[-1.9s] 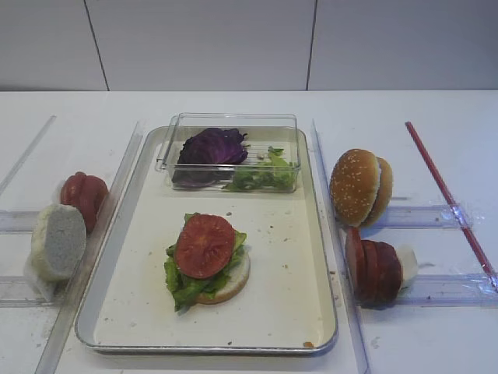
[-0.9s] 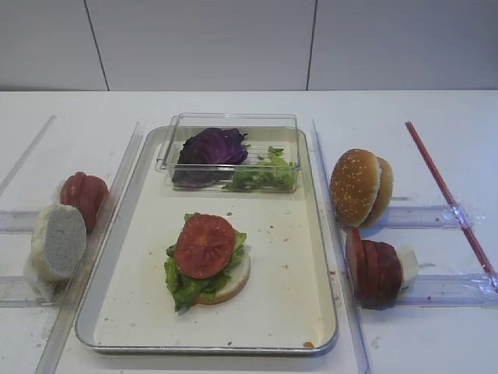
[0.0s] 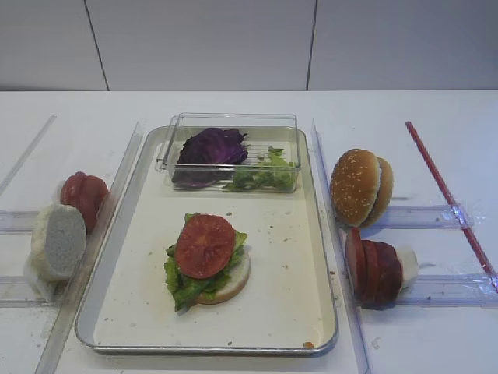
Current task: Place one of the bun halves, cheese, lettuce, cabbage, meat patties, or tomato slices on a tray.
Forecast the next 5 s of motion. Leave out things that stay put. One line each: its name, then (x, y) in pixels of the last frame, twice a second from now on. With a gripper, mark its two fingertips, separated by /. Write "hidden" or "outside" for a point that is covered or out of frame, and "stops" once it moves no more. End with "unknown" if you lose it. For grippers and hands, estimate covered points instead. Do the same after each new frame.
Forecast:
robot's right gripper: outside outside outside (427, 186)/(471, 180) (364, 208)/(408, 207) (353, 234)/(388, 234) (350, 252)/(383, 250) (341, 254)/(373, 253) (337, 254)/(362, 254) (343, 251)/(365, 250) (342, 255)/(359, 253)

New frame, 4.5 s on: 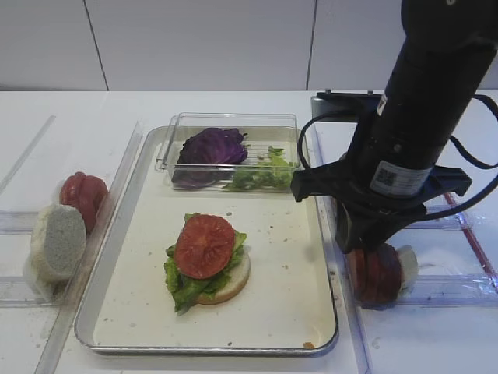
round pink meat slice: (356, 261) (356, 261) (356, 258) (351, 251) (342, 243) (334, 234) (321, 229) (299, 233) (275, 240) (245, 255) (224, 251)
robot's right gripper: (343, 251)/(365, 249) (343, 255)/(358, 253) (351, 253)/(358, 252) (352, 243)/(359, 242) (341, 212)/(348, 211) (323, 184)/(331, 184) (334, 232)/(341, 231) (308, 219)/(315, 218) (278, 218)/(284, 219) (246, 240)/(252, 240) (224, 248)/(229, 248)

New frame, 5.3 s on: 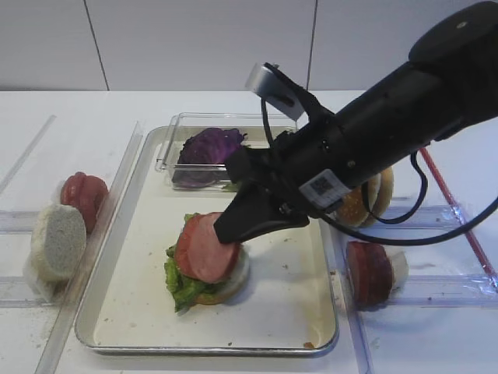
round pink meat slice: (213, 248) (208, 210) (205, 211) (202, 218) (196, 231) (198, 238) (200, 247) (201, 248) (203, 249) stops
robot's right gripper: (217, 235)/(222, 236) (217, 188)/(221, 192) (215, 195)/(219, 199) (209, 202)/(213, 206) (208, 212)/(211, 215) (210, 223)/(213, 226) (212, 230)/(215, 233) (207, 225)/(220, 237) (204, 223)/(222, 239) (212, 231)/(232, 246) (215, 238)/(236, 252)

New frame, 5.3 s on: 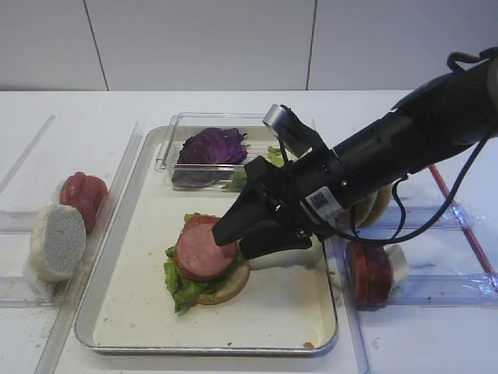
robot's right gripper: (219, 238)/(240, 251) (223, 227)/(246, 239) (225, 197)/(251, 210) (243, 175)/(272, 186) (279, 190)/(310, 196) (305, 179)/(337, 182) (338, 154)/(372, 152) (359, 150)/(393, 147) (413, 132)/(449, 133) (456, 121)/(492, 124) outside

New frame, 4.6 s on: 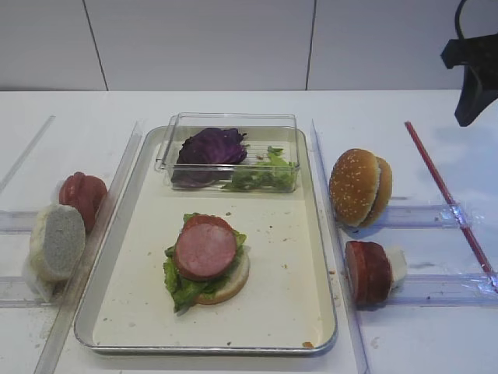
robot's right gripper: (467, 115)/outside outside outside outside stops

